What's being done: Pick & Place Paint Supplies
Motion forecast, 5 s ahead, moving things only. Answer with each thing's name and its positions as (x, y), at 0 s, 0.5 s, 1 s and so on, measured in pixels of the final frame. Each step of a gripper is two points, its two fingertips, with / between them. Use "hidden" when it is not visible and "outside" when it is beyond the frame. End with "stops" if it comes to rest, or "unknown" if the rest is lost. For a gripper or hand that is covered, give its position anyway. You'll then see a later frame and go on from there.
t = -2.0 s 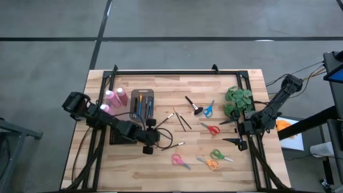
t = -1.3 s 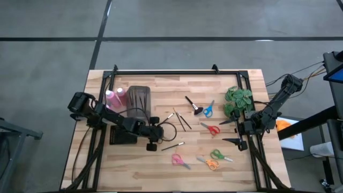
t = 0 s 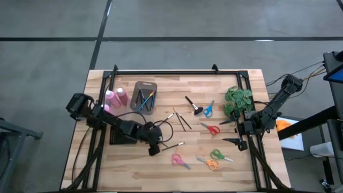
thin black paintbrush: (160, 142) (156, 147) (156, 147) (155, 148) (154, 148) (154, 148) (154, 147) (158, 142) (159, 141) (159, 138) (157, 129)
robot's left gripper: (159, 141)/(159, 144) (155, 147)/(156, 150) (155, 142)/(155, 146) (152, 145)/(150, 151) (151, 144)/(149, 151) (151, 145)/(151, 148) (152, 145)/(152, 145) (156, 143)/(156, 143) (158, 142)/(158, 142) (158, 140)/(158, 140) (157, 132)/(157, 132)

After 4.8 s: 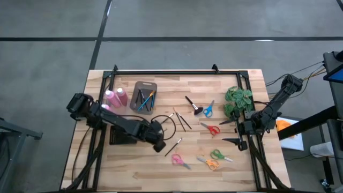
thin black paintbrush: (158, 135) (155, 121) (152, 110) hidden (146, 101) stops
robot's left gripper: (157, 137)/(157, 137) (155, 120)/(155, 120) (152, 104)/(152, 104) (147, 92)/(147, 92) (147, 93)/(147, 93) (146, 96)/(146, 96) (145, 97)/(147, 98) (146, 96)/(149, 98) (161, 102)/(164, 105) (164, 117)/(165, 121) (163, 119)/(165, 123)

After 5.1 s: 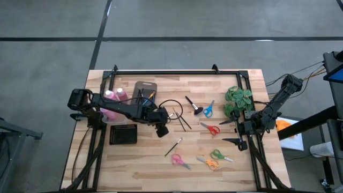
black paintbrush with silver ferrule: (165, 121) (165, 121) (165, 121) (165, 121) (165, 121) (165, 121) (165, 121) (165, 121) (165, 121) (164, 121) (160, 115)

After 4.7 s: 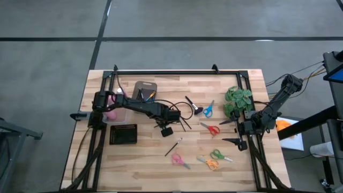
black paintbrush with silver ferrule: (164, 121) (158, 110) (152, 99) (147, 93) (145, 97) (145, 99) stops
robot's left gripper: (164, 123)/(164, 123) (163, 121)/(163, 122) (155, 102)/(156, 102) (146, 91)/(147, 91) (145, 95)/(145, 95) (142, 98)/(143, 98) (142, 97)/(145, 99) (152, 100)/(154, 102) (156, 104)/(158, 107) (158, 117)/(163, 125) (160, 132)/(164, 140)

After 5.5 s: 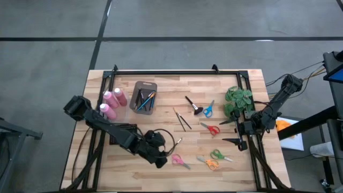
black paintbrush with silver ferrule: (174, 147) (174, 147) (173, 147) (172, 147) (172, 147) (171, 146) (170, 144) (165, 133) (154, 111) (149, 105) (145, 98)
robot's left gripper: (164, 145)/(168, 153) (171, 143)/(175, 152) (170, 139)/(175, 147) (169, 139)/(173, 146) (170, 143)/(171, 145) (171, 144)/(171, 144) (171, 143)/(171, 144) (167, 133)/(167, 133) (155, 111)/(155, 111) (146, 94)/(146, 94) (147, 92)/(147, 92)

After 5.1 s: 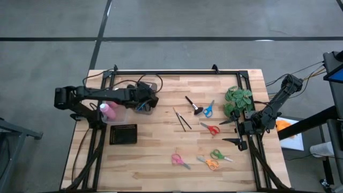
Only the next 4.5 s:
robot's left gripper: (147, 92)/(147, 92) (147, 100)/(148, 100) (146, 100)/(147, 101) (146, 98)/(149, 100) (157, 96)/(159, 98) (163, 105)/(166, 107) (175, 114)/(179, 116) (177, 116)/(180, 117) stops

